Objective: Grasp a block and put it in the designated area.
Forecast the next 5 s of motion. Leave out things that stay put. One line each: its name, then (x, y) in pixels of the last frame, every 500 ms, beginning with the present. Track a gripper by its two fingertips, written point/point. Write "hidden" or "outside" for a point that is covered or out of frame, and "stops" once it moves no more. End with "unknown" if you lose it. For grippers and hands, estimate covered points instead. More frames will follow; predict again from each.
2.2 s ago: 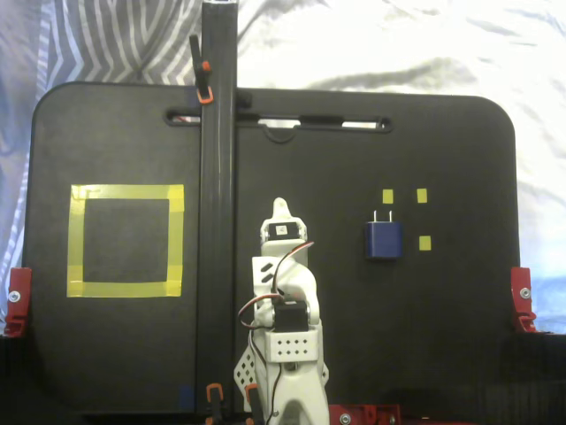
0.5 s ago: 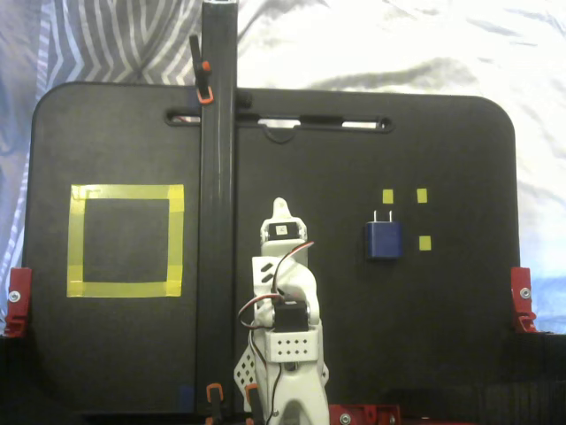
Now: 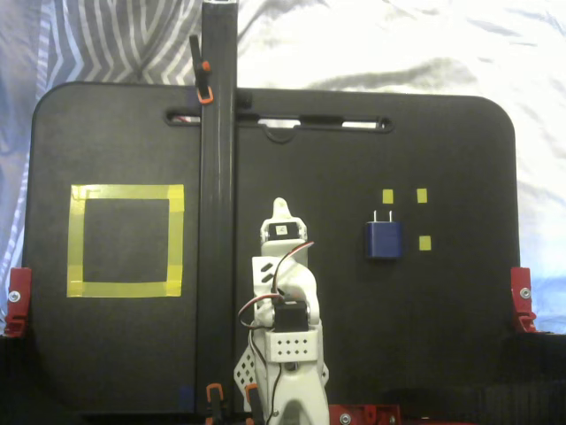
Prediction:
white robot gripper: (280, 199)/(280, 204) (280, 199)/(280, 204) (280, 199)/(280, 204) (289, 195)/(289, 199) (299, 189)/(299, 194) (308, 185)/(311, 188) (320, 193)/(324, 194) (340, 220)/(346, 221) (368, 237)/(375, 238) (392, 236)/(400, 238) (370, 235)/(403, 239)

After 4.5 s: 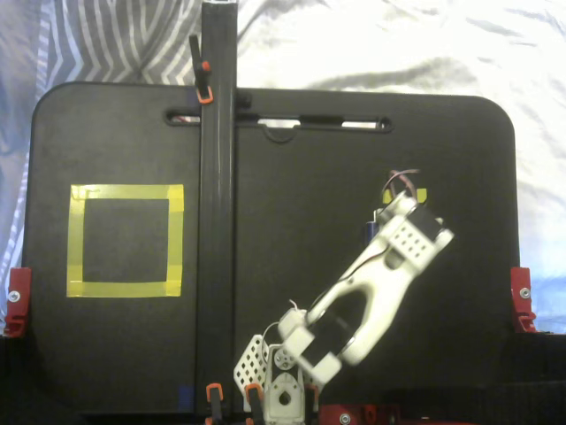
blue plug charger: (383, 239) (383, 239) (383, 239) (383, 239) (383, 239) (383, 239) (378, 239) (368, 230) (350, 212) (305, 189) (267, 184)
white robot gripper: (392, 236)/(400, 238) (370, 235)/(403, 239) (356, 236)/(406, 242) (349, 239)/(406, 243) (346, 240)/(404, 241) (354, 240)/(401, 241) (356, 240)/(396, 241) (345, 229)/(386, 233) (327, 209)/(369, 217) (282, 181)/(323, 196) (211, 187)/(253, 199)

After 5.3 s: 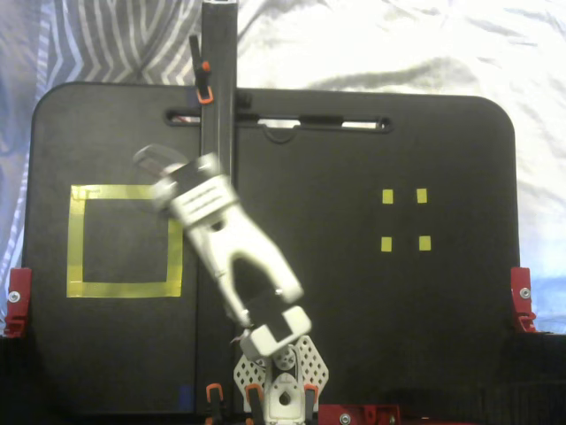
white robot gripper: (162, 203)/(204, 212) (113, 235)/(155, 236) (110, 238)/(151, 237) (107, 240)/(148, 238) (105, 240)/(148, 238) (99, 238)/(145, 236) (91, 229)/(135, 226) (93, 228)/(131, 222) (119, 214)/(130, 210) (156, 173)/(161, 169) (218, 141)/(224, 139)

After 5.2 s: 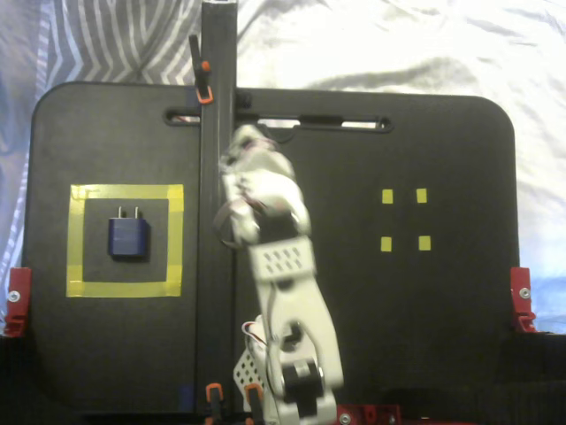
white robot gripper: (243, 128)/(249, 127) (287, 135)/(288, 139) (305, 151)/(304, 157) (301, 168)/(301, 173) (292, 185)/(292, 189) (287, 194)/(287, 198) (284, 199)/(284, 204) stops

